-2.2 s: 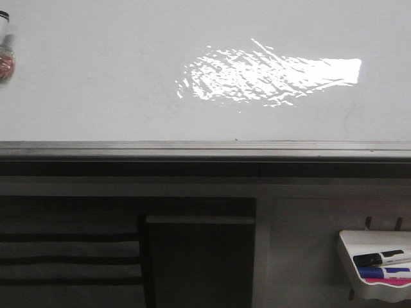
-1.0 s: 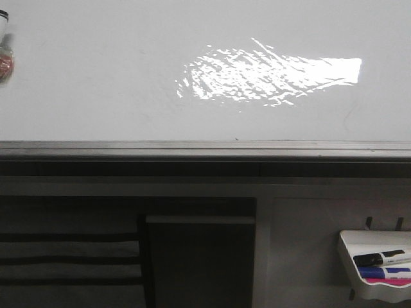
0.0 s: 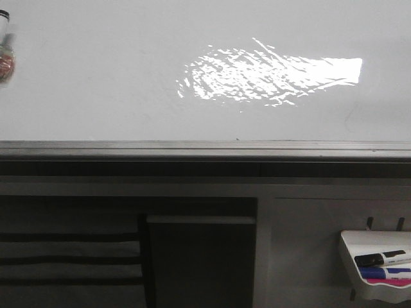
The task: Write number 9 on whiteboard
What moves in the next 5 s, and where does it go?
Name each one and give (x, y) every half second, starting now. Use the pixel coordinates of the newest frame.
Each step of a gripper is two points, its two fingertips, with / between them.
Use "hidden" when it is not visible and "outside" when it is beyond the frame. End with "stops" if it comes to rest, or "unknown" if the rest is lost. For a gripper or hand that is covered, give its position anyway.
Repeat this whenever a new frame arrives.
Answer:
black whiteboard marker with taped red magnet: (4, 51) (4, 51) (4, 51) (4, 51) (4, 51) (4, 51) (4, 51) (15, 43) (29, 33) (52, 32) (81, 37)
left gripper: outside outside outside outside outside (5, 87)/(1, 81) (6, 79)/(2, 74) (5, 73)/(2, 63) (4, 69)/(1, 52) (19, 73)/(19, 49) (44, 83)/(48, 51)

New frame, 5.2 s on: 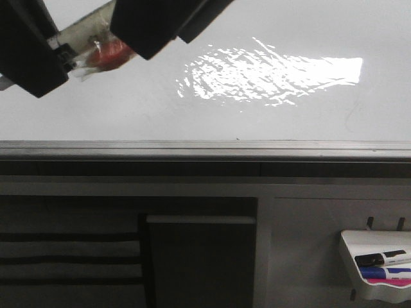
black whiteboard marker with taped red magnet: (92, 38) (95, 36) (117, 33) (243, 17) (350, 42) (322, 48) (281, 70) (300, 50) (299, 47) (297, 44) (297, 41)
left gripper: (54, 87)/(59, 51) (57, 85)/(62, 49) (46, 76)/(50, 41) (6, 30)/(6, 3) outside outside outside outside outside (234, 74)/(225, 56) (249, 95)/(238, 68)
right gripper: (130, 44)/(175, 31) (128, 34)/(153, 27) (146, 22)/(162, 19) (273, 8)/(284, 6) (364, 34)/(383, 38) (330, 43)/(348, 48) (286, 66)/(304, 70) (308, 44)/(326, 47) (321, 38)/(336, 35) (333, 31)/(346, 24) (337, 26)/(350, 18)

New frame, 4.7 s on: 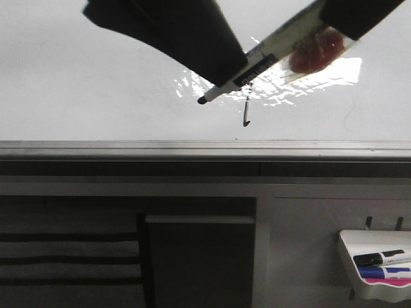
black whiteboard marker with taped red magnet: (297, 42) (297, 40) (297, 39) (256, 47) (187, 52) (35, 52) (15, 52) stops
left gripper: (234, 74)/(225, 56) (259, 109)/(247, 76) (265, 83)/(253, 63) (223, 88)/(214, 67) (157, 90)/(151, 70) (23, 81)/(17, 67) (9, 83)/(5, 69) outside outside outside outside

